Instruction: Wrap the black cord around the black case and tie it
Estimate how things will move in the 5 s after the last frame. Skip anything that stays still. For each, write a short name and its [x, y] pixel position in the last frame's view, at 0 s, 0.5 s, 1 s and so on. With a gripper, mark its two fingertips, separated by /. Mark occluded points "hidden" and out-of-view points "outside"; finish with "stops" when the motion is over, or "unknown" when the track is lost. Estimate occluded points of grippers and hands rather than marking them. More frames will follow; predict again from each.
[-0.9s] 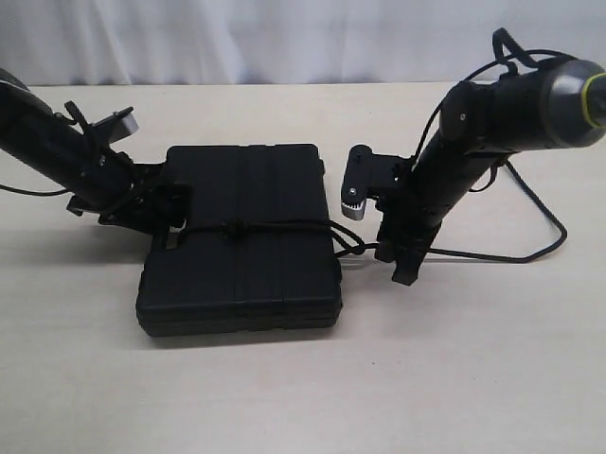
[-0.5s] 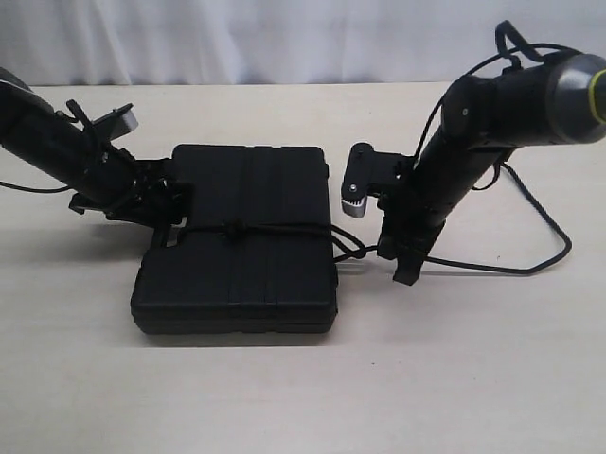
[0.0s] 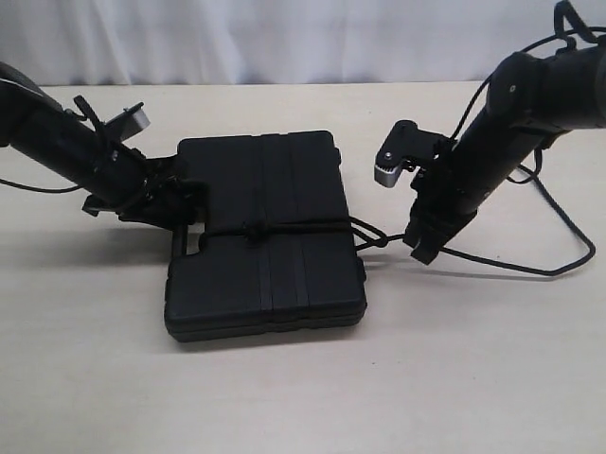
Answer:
black plastic case: [264, 236] [256, 238] [250, 240] stops
robot's left gripper: [178, 225]/[192, 220] [173, 225]/[187, 220] [150, 198]/[174, 193] [33, 124]/[33, 124] outside outside outside outside outside outside outside
robot's right gripper: [415, 245]/[417, 242] [397, 240]/[401, 234] [415, 196]/[443, 182] [550, 196]/[556, 194] outside outside outside outside stops

